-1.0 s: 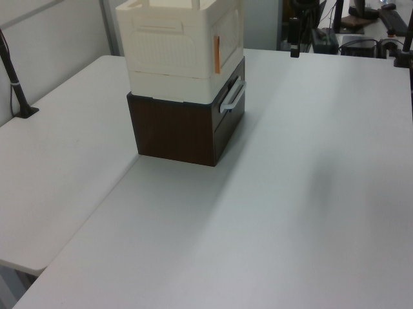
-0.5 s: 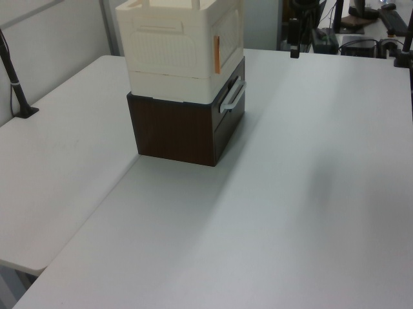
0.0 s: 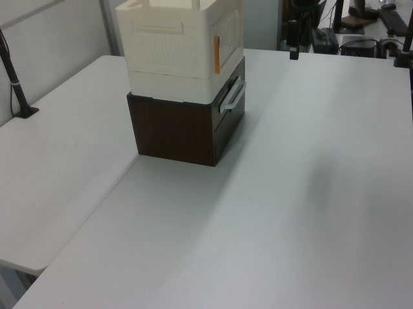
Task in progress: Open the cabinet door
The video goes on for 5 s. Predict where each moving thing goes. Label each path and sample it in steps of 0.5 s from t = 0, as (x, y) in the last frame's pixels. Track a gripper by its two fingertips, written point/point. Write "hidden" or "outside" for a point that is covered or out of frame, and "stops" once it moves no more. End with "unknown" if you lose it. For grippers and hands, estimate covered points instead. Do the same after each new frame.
cream cabinet door with orange handle: (227, 40) (227, 40) (227, 40) (227, 40) (227, 40) (227, 40) (227, 40) (228, 40) (228, 40) (238, 40) (250, 39)
gripper: (304, 46)/(294, 59) (289, 43)/(281, 56) (256, 46)/(250, 58) (235, 41)/(227, 53) (229, 41)/(222, 52) (222, 44)/(215, 54) (219, 44)/(213, 53) (217, 46)/(214, 50) (221, 51)/(219, 54) (240, 53)/(238, 57) (288, 33)/(282, 47)

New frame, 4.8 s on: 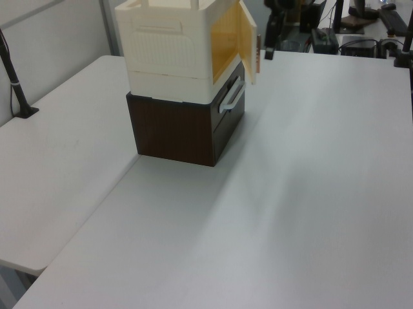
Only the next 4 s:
cream cabinet door with orange handle: (247, 39) (256, 38) (262, 37) (265, 36) (279, 30) (282, 21) stops
gripper: (274, 47)/(269, 59) (299, 11)/(293, 25) outside/(275, 11) (267, 22)/(261, 35) (283, 19)/(276, 32) (289, 29)/(284, 44) (297, 46)/(293, 61) (303, 49)/(297, 63) (306, 51)/(299, 65)

